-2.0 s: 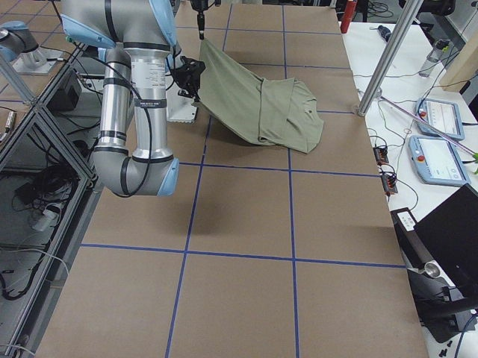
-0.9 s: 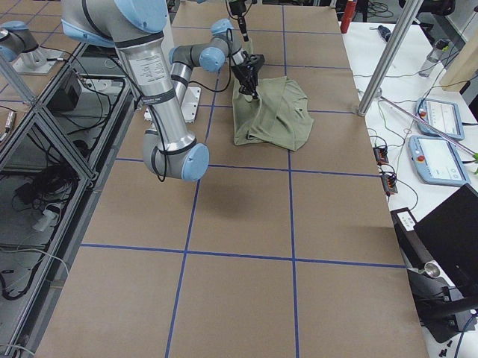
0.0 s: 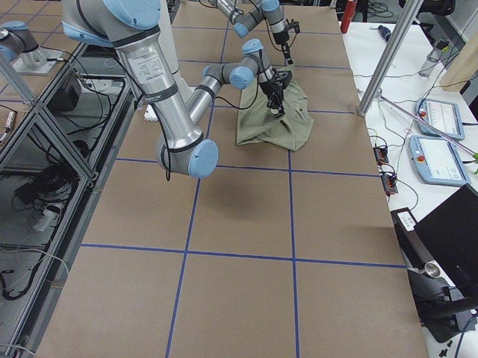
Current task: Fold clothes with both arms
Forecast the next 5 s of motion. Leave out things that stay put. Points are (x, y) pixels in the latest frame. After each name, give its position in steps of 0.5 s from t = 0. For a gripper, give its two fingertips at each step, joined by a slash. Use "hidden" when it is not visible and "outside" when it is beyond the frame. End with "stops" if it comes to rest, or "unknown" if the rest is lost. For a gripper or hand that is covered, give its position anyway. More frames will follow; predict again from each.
robot's left gripper: (290, 65)/(290, 65) (294, 75)/(294, 75) (294, 75)/(294, 75) (294, 74)/(294, 76) (290, 64)/(288, 70) (267, 62)/(264, 67) (250, 72)/(248, 76) (247, 76)/(245, 79) stops
robot's right gripper: (283, 113)/(282, 113) (296, 129)/(296, 130) (301, 132)/(301, 132) (299, 138)/(298, 139) (294, 127)/(292, 137) (291, 121)/(288, 134) stops

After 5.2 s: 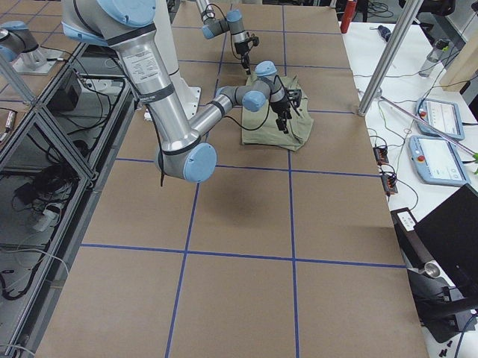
olive green shirt: (276, 111) (283, 105) (290, 99) (296, 93) (296, 93) (296, 93) (296, 93) (296, 93) (295, 93) (291, 97) (285, 103)
robot's left gripper: (248, 76)/(248, 76) (274, 62)/(274, 62) (311, 62)/(311, 63) (319, 57)/(318, 61) (315, 52)/(311, 61) stops
robot's right gripper: (290, 120)/(287, 133) (290, 119)/(287, 133) (288, 116)/(286, 129) (289, 105)/(286, 118) (299, 96)/(297, 108) (300, 106)/(299, 116) (298, 113)/(297, 122) (299, 115)/(298, 120) (295, 114)/(295, 114) (271, 116)/(271, 117) (258, 125)/(258, 126)

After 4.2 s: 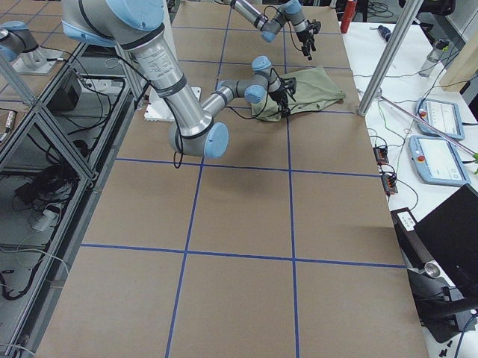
olive green shirt: (295, 93) (289, 99) (283, 105) (278, 110) stops
robot's right gripper: (289, 113)/(289, 114) (264, 119)/(264, 120) (259, 125)/(258, 127) (262, 106)/(262, 115) (247, 105)/(250, 114) (236, 109)/(240, 117) (237, 116)/(238, 119) (237, 117)/(238, 118) (236, 122)/(237, 122) (230, 127)/(231, 129) (243, 105)/(243, 116)

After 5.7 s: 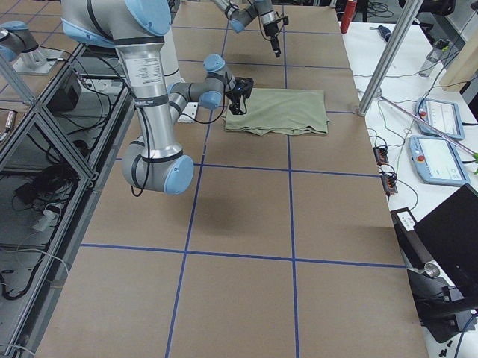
robot's left gripper: (274, 56)/(273, 58) (242, 68)/(245, 68) (236, 84)/(240, 85) (236, 86)/(240, 87) (233, 87)/(236, 89) (232, 88)/(235, 90) (231, 89)/(235, 91) stops
robot's right gripper: (247, 99)/(242, 114) (249, 99)/(242, 115) (249, 98)/(242, 114) (249, 98)/(242, 114) (249, 98)/(242, 114) (249, 98)/(242, 114) (249, 98)/(242, 114) (249, 98)/(242, 114) (248, 98)/(241, 114) (243, 104)/(236, 118) (239, 112)/(231, 123)

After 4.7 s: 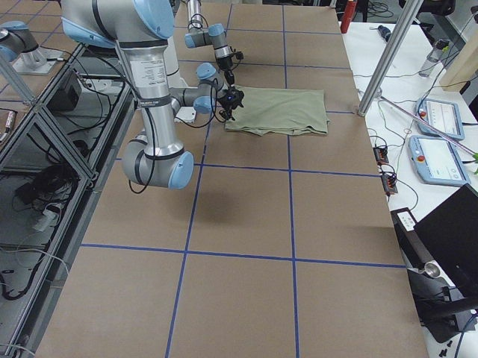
olive green shirt: (276, 111) (276, 111) (276, 111) (276, 111) (276, 111) (276, 111) (276, 111) (275, 110) (273, 109) (271, 107) (267, 105)
robot's left gripper: (233, 92)/(233, 92) (233, 92)/(234, 92) (233, 92)/(234, 92) (233, 92)/(234, 92) (233, 92)/(233, 92) (233, 92)/(233, 92) (233, 92)/(233, 92) (233, 92)/(233, 92) (233, 92)/(233, 92) (230, 82)/(230, 82) (218, 56)/(218, 56)
robot's right gripper: (242, 109)/(234, 120) (237, 112)/(229, 124) (235, 113)/(227, 124) (237, 111)/(230, 120) (237, 113)/(231, 122) (237, 114)/(230, 124) (237, 115)/(230, 124) (236, 115)/(231, 121) (234, 118)/(234, 118) (232, 108)/(232, 108) (223, 87)/(223, 88)

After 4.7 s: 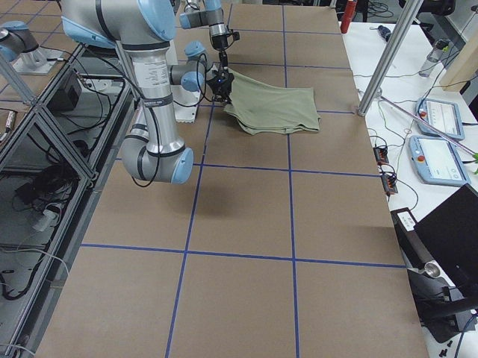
olive green shirt: (270, 106) (265, 104) (260, 103) (262, 102) (266, 103) stops
robot's left gripper: (223, 68)/(223, 68) (223, 58)/(223, 58) (252, 67)/(253, 67) (274, 75)/(274, 75) (282, 79)/(282, 79) (288, 79)/(288, 79) (288, 80)/(289, 82) (291, 68)/(289, 75) (292, 63)/(290, 71) stops
robot's right gripper: (228, 97)/(227, 98) (226, 86)/(225, 86) (250, 85)/(249, 86) (268, 101)/(268, 101) (275, 104)/(275, 105) (280, 105)/(279, 105) (282, 108)/(280, 110) (283, 94)/(278, 104) (273, 99)/(270, 110) (276, 109)/(274, 118) (290, 117)/(289, 125)

